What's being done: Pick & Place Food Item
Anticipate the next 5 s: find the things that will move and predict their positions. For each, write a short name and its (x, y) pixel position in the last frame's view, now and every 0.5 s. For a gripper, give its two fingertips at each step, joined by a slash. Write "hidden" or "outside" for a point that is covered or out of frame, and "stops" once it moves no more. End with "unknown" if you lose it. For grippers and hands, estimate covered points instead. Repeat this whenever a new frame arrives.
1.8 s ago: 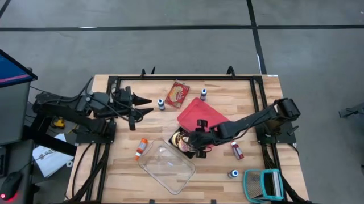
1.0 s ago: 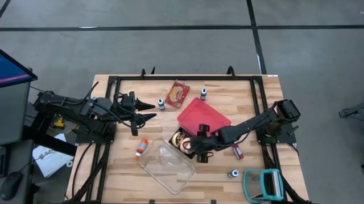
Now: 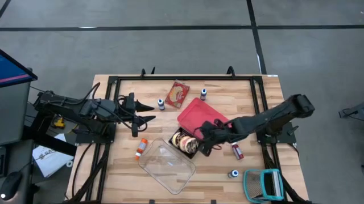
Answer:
red food coloring bottle: (237, 150) (237, 150) (237, 150) (237, 150) (237, 150) (221, 152) (201, 155) (181, 159) (180, 163) (182, 167) (182, 171)
robot's right gripper: (199, 142)/(203, 136) (226, 154)/(232, 150) (230, 148)/(238, 143) (232, 151)/(240, 147) (233, 151)/(237, 149) (224, 149)/(227, 148) (190, 158)/(192, 155) (178, 166)/(180, 163) (180, 169)/(182, 164) stops

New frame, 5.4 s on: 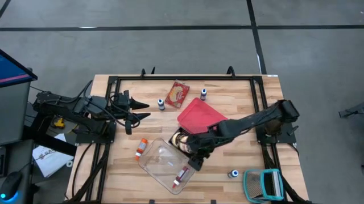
blue food coloring bottle: (233, 174) (233, 174) hidden hidden hidden hidden hidden (188, 167) (185, 166) (167, 169) (164, 168)
robot's left gripper: (150, 106)/(151, 113) (150, 106)/(151, 113) (150, 105)/(151, 112) (150, 105)/(151, 112) (150, 105)/(151, 112) (150, 105)/(151, 112) (147, 104)/(148, 111) (139, 105)/(141, 112) (139, 109)/(140, 115) (134, 114)/(136, 120) (125, 138)/(128, 143)
robot's right gripper: (192, 166)/(195, 160) (224, 169)/(229, 162) (231, 173)/(237, 166) (232, 178)/(239, 170) (233, 176)/(237, 172) (225, 170)/(228, 167) (197, 163)/(198, 159) (192, 163)/(192, 159) (189, 163)/(188, 158) (192, 164)/(191, 156) (203, 161)/(205, 152)

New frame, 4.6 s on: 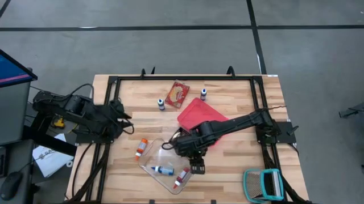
blue food coloring bottle: (163, 170) (164, 168) (167, 169) (167, 169) (167, 169) (167, 169) (167, 169) (167, 169) (167, 170) (167, 173) (166, 177)
orange food coloring bottle: (141, 148) (141, 148) (141, 148) (140, 147) (138, 144) (146, 137) (157, 137) (167, 160) (170, 162) (168, 161) (165, 160)
robot's left gripper: (132, 118)/(133, 125) (124, 144)/(128, 149) (131, 155)/(137, 157) (135, 152)/(140, 154) (134, 149)/(137, 150) (137, 147)/(138, 149) (159, 135)/(159, 139) (160, 162)/(159, 166) (165, 161)/(164, 165) (166, 156)/(165, 161) (166, 133)/(166, 139)
robot's right gripper: (194, 164)/(194, 156) (206, 156)/(209, 148) (208, 143)/(213, 136) (212, 140)/(216, 133) (212, 137)/(216, 131) (210, 129)/(214, 123) (211, 130)/(215, 125) (217, 149)/(222, 145) (214, 155)/(219, 151) (210, 157)/(215, 152) (209, 152)/(214, 148)

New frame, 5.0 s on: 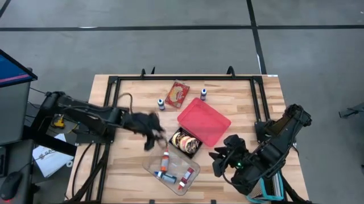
teal food coloring bottle: (161, 104) (161, 104) hidden hidden hidden (158, 128) (174, 149) hidden hidden hidden (171, 154)
robot's left gripper: (166, 133)/(166, 139) (157, 97)/(162, 104) (159, 97)/(166, 104) (160, 98)/(163, 101) (158, 94)/(160, 96) (151, 122)/(151, 125) (179, 140)/(178, 143) (175, 153)/(175, 157) (174, 150)/(174, 154) (174, 149)/(174, 155) (174, 133)/(175, 140)
robot's right gripper: (209, 152)/(214, 148) (209, 142)/(215, 139) (209, 138)/(214, 135) (209, 138)/(215, 135) (209, 139)/(215, 136) (210, 138)/(216, 135) (210, 137)/(216, 134) (210, 138)/(216, 134) (212, 142)/(217, 137) stops

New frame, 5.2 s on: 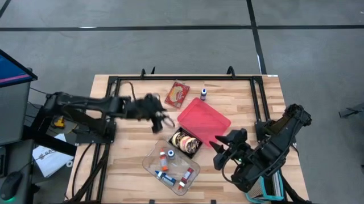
purple food coloring bottle: (204, 94) (204, 94) (204, 94) (204, 94) (204, 94) (204, 94) (204, 94) (202, 100) (200, 106) (194, 126) (183, 160)
robot's left gripper: (167, 111)/(169, 117) (167, 95)/(170, 97) (174, 86)/(176, 90) (162, 77)/(163, 82) (159, 75)/(161, 78) (161, 77)/(162, 81) (161, 78)/(162, 82) (161, 78)/(162, 82) (161, 79)/(162, 82) (159, 86)/(160, 89) (160, 90)/(162, 94)
robot's right gripper: (210, 141)/(215, 136) (208, 135)/(213, 130) (212, 111)/(219, 109) (204, 90)/(210, 88) (204, 89)/(210, 87) (201, 91)/(207, 88) (201, 92)/(206, 89) (201, 92)/(204, 90) (204, 85)/(207, 84) (201, 130)/(203, 127) (182, 156)/(184, 153)

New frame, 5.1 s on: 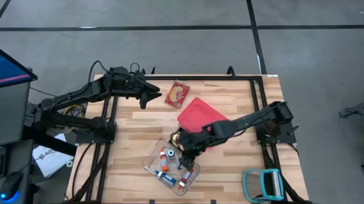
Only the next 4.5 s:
red food box: (177, 95) (177, 95) (177, 95) (177, 95) (177, 95) (177, 95) (177, 95) (176, 96) (177, 109) (189, 119)
robot's left gripper: (160, 91)/(162, 95) (160, 95)/(161, 99) (158, 96)/(160, 100) (154, 100)/(156, 105) (167, 104)/(166, 110) (174, 105)/(174, 110) (176, 103)/(176, 107) (177, 99)/(177, 99) (175, 99)/(175, 99) (190, 111)/(190, 111)
robot's right gripper: (181, 158)/(182, 155) (179, 164)/(180, 161) (178, 164)/(181, 156) (185, 146)/(189, 140) (198, 125)/(204, 119) (202, 124)/(208, 118) (203, 124)/(209, 118) (203, 125)/(209, 119) (206, 122)/(212, 117) (210, 122)/(217, 118)

